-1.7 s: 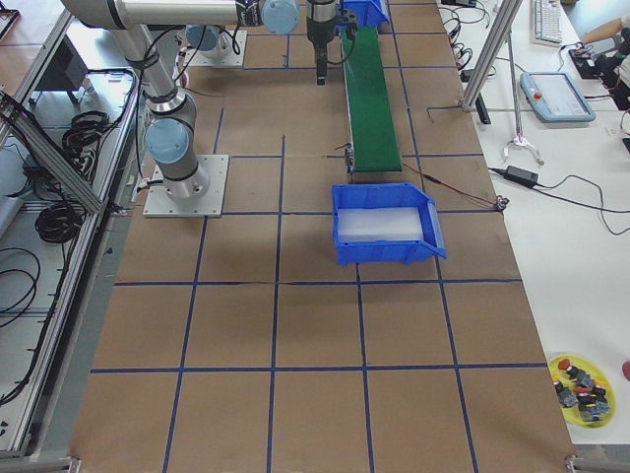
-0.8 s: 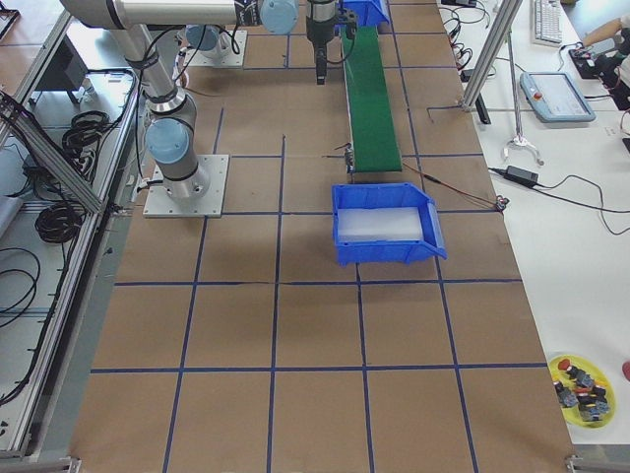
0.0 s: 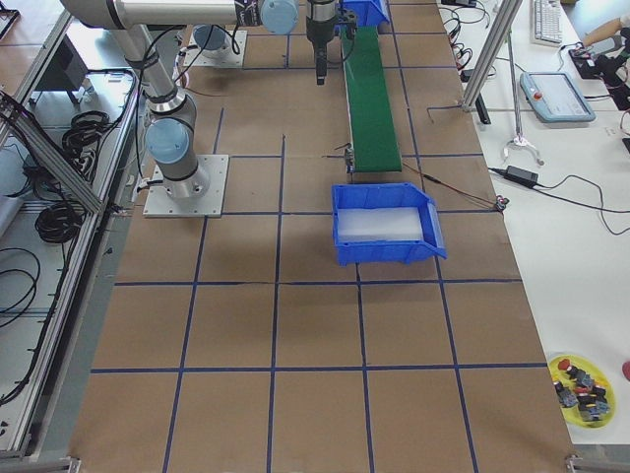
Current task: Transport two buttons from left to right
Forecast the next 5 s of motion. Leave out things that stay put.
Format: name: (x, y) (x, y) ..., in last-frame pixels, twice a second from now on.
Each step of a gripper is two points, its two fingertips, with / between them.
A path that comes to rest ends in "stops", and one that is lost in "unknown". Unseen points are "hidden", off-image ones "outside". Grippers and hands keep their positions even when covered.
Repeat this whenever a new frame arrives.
robot's left gripper: outside outside outside outside outside/(330, 3) (328, 7)/(329, 16) (328, 9)/(329, 18) (329, 11)/(330, 15) outside outside outside

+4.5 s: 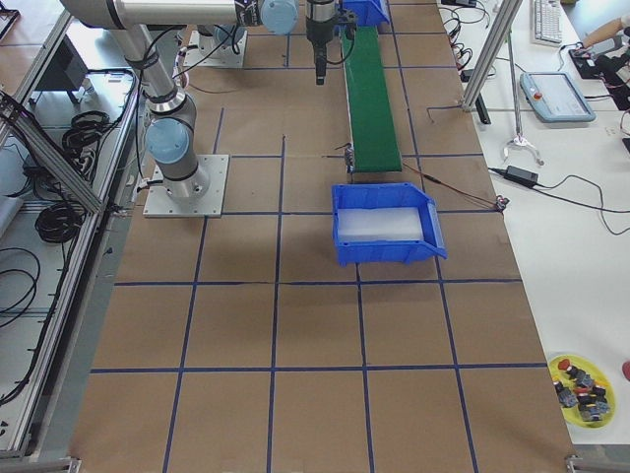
yellow-capped push button: hidden hidden hidden (368, 13) (364, 29) (362, 37) (362, 40) (362, 43) (363, 46) (363, 50) (364, 53)
robot's left gripper: outside outside outside (362, 14)/(363, 19) (359, 31)/(360, 36) (357, 36)/(358, 42) (361, 22)/(364, 33) outside/(362, 0) outside outside outside

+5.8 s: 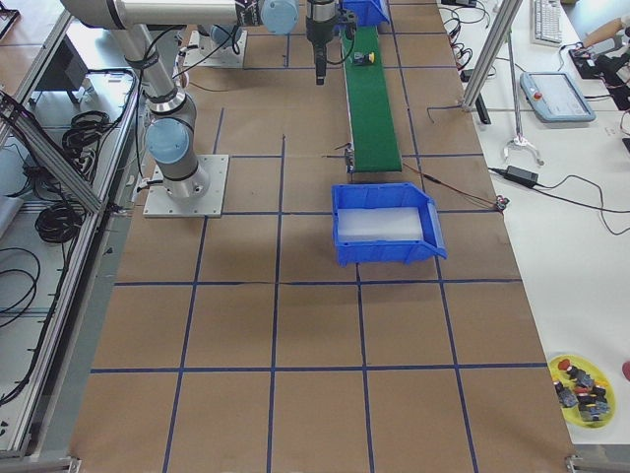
yellow-capped push button: (364, 58) (365, 62) (365, 65) (366, 69) (366, 72) (366, 76) (367, 80) (368, 84) (368, 88) (369, 92) (370, 96)
robot's left gripper: outside outside (350, 1)/(351, 11) (350, 6)/(351, 16) (350, 10)/(351, 16) (353, 6)/(353, 10) outside outside outside outside/(355, 3) (354, 17)/(355, 22)

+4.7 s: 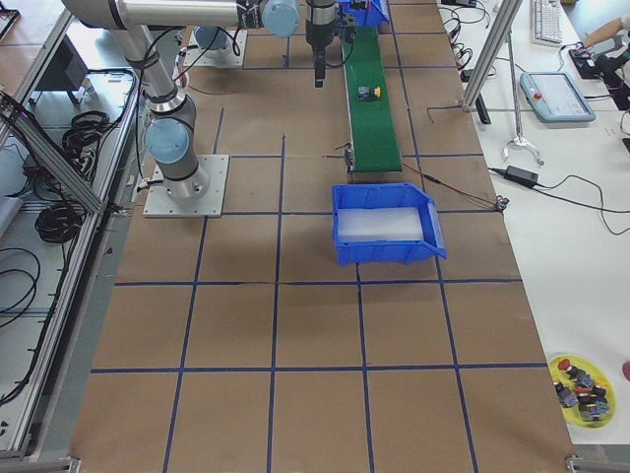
yellow-capped push button: (369, 94) (370, 98) (371, 101) (371, 106) (372, 110) (372, 114) (373, 119) (374, 123) (377, 126) (380, 127) (384, 129)
red-capped push button: (358, 5) (358, 16) (358, 28) (358, 33) hidden hidden hidden hidden hidden hidden hidden
robot's left gripper: (354, 6)/(354, 11) (354, 25)/(354, 30) (352, 31)/(353, 36) (356, 14)/(358, 26) outside/(353, 0) outside stops
robot's right gripper: (318, 68)/(319, 87) (318, 69)/(319, 87) (318, 69)/(319, 87) (318, 68)/(319, 87) (338, 74)/(339, 93) (362, 86)/(364, 105) (376, 93)/(378, 112) (374, 104)/(375, 123) (372, 114)/(373, 133) (373, 124)/(373, 138) (381, 128)/(382, 136)

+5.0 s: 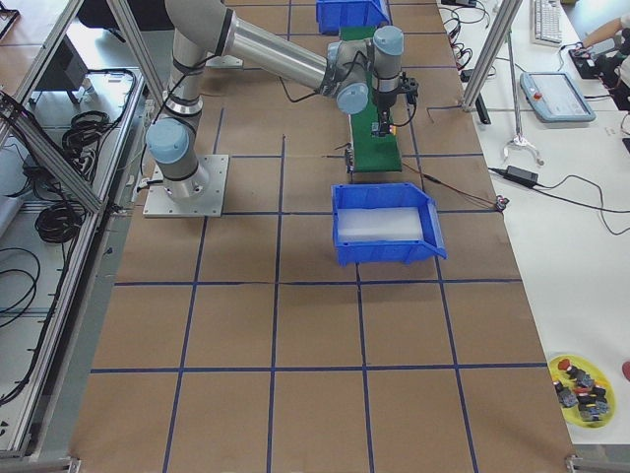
yellow-capped push button: (384, 129) (387, 141) (381, 176) (373, 208) (365, 216) (358, 225) (354, 229) stops
red-capped push button: hidden hidden hidden (363, 70) (364, 74) (365, 78) (365, 80) hidden hidden hidden (367, 97)
robot's right gripper: (381, 128)/(382, 136) (384, 135)/(386, 144) (379, 179)/(383, 190) (366, 207)/(370, 218) (354, 221)/(357, 232) (351, 224)/(354, 236) (353, 215)/(359, 237) (361, 197)/(369, 222) (365, 154)/(371, 179) (363, 100)/(363, 121) (356, 72)/(358, 92)

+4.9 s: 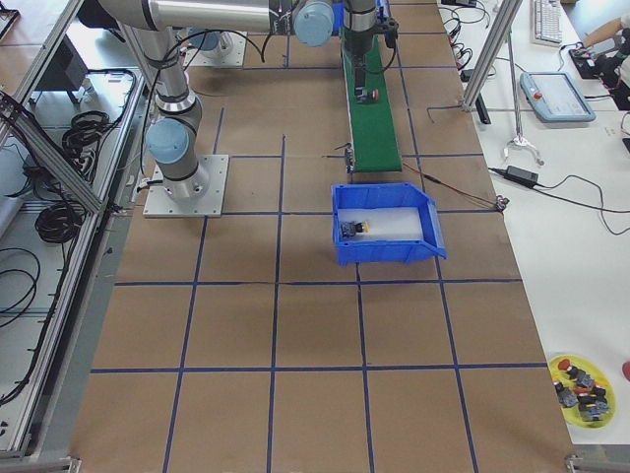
red-capped push button: (367, 96) (368, 100) (368, 104) (369, 108) (369, 112) (370, 116) (371, 119) (372, 123) (378, 129) (391, 138) (404, 148)
robot's right gripper: (356, 75)/(358, 94) (358, 74)/(360, 94) (368, 87)/(370, 106) (377, 95)/(378, 116) (379, 103)/(379, 123) (373, 108)/(373, 128) (373, 108)/(373, 127) (373, 112)/(373, 131) (370, 121)/(370, 136) (373, 130)/(373, 138) (397, 139)/(400, 148)

